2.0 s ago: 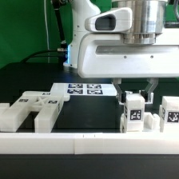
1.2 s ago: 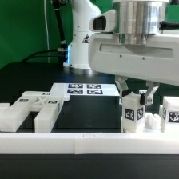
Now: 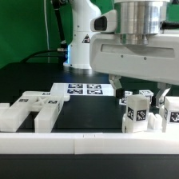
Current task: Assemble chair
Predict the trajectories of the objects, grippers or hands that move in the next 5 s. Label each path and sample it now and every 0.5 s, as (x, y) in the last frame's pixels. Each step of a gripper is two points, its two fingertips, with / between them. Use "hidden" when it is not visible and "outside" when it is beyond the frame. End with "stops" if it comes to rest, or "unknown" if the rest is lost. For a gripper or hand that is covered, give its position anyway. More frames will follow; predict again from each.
white chair leg: (137, 115) (137, 115) (137, 115) (136, 115) (133, 114) (135, 115) (139, 116) stops
gripper: (123, 98)/(153, 105) (120, 100)/(156, 103) (118, 101)/(154, 102) (118, 102)/(150, 101) (126, 101)/(142, 102) (128, 100)/(142, 103) (133, 100)/(144, 104) (128, 98)/(153, 107) (123, 100)/(158, 105) (122, 101)/(158, 103) (120, 103)/(154, 102)

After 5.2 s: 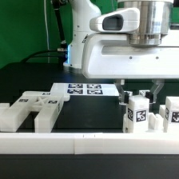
white chair leg: (138, 115) (137, 115) (137, 115) (137, 115) (138, 116) (138, 116) (138, 116) (135, 116) (133, 114) (130, 112) (128, 111)
white chair leg: (173, 116) (173, 116) (173, 115) (173, 115) (173, 116) (173, 116) (173, 116) (171, 116) (169, 115) (167, 114) (165, 113)
white chair seat: (150, 126) (150, 126) (150, 125) (150, 126) (150, 126) (150, 126) (150, 126) (148, 126) (146, 126) (145, 125) (144, 125)
gripper: (125, 102)/(149, 102) (129, 102)/(145, 103) (131, 101)/(145, 104) (134, 100)/(146, 105) (124, 99)/(155, 106) (120, 101)/(156, 104) (118, 103)/(153, 102) (123, 103)/(146, 102) (127, 102)/(143, 103) (122, 99)/(137, 101) (113, 96)/(145, 101)

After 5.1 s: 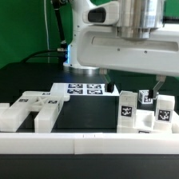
white chair leg: (127, 110) (127, 110) (127, 110) (127, 110) (127, 110) (127, 110) (127, 110) (128, 110) (126, 103) (124, 95) (121, 89)
white chair leg: (164, 113) (164, 113) (164, 113) (164, 113) (164, 113) (164, 113) (164, 113) (164, 113) (163, 106) (162, 98) (159, 91)
white chair seat: (144, 125) (144, 125) (144, 125) (144, 125) (144, 125) (144, 125) (144, 125) (145, 124) (143, 118) (141, 110) (138, 103)
gripper: (113, 94)/(147, 99) (118, 85)/(153, 88) (117, 86)/(152, 88) (111, 89)/(145, 91) (111, 96)/(143, 98) (113, 108)/(144, 111) (113, 116)/(144, 119) (114, 120)/(138, 122) (118, 120)/(134, 122) (115, 105)/(131, 106) (113, 98)/(129, 99)

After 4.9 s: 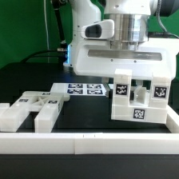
white chair leg: (122, 88) (117, 92) (109, 92) (101, 101) (97, 113) stops
white chair leg: (160, 90) (154, 94) (144, 96) (134, 105) (127, 117) stops
white chair seat: (139, 103) (134, 101) (126, 95) (119, 93) (115, 96) stops
gripper: (113, 98)/(129, 99) (111, 90)/(126, 91) (105, 84)/(120, 86) (99, 80)/(113, 83) (89, 81)/(113, 86) (83, 85)/(111, 91) (74, 84)/(103, 90) (74, 89)/(104, 95) (67, 86)/(99, 89) (64, 90)/(97, 93) (45, 94)/(76, 96)

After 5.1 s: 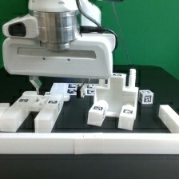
white chair backrest: (35, 109) (35, 109) (35, 109) (35, 109) (35, 109) (35, 109) (35, 109) (35, 109) (34, 107) (35, 97) (35, 77)
gripper: (44, 94)/(76, 96) (34, 99)/(66, 100) (31, 102)/(63, 104) (30, 109)/(62, 111) (27, 109)/(59, 111) (30, 116)/(61, 117) (32, 120)/(63, 121) (37, 120)/(59, 121) (42, 120)/(55, 121) (43, 111)/(57, 111) (44, 82)/(59, 81)

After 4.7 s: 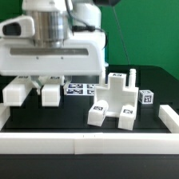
white chair backrest: (36, 85) (35, 72) (39, 67) (63, 63) (88, 58) (113, 58) (119, 60) (117, 61) stops
gripper: (44, 98)/(59, 98) (45, 80)/(60, 80) (47, 77)/(62, 77) (78, 62)/(92, 62) (100, 63)/(115, 63) (116, 63)/(130, 64) (126, 66)/(140, 67) (124, 67)/(137, 68) (124, 68)/(138, 68) stops

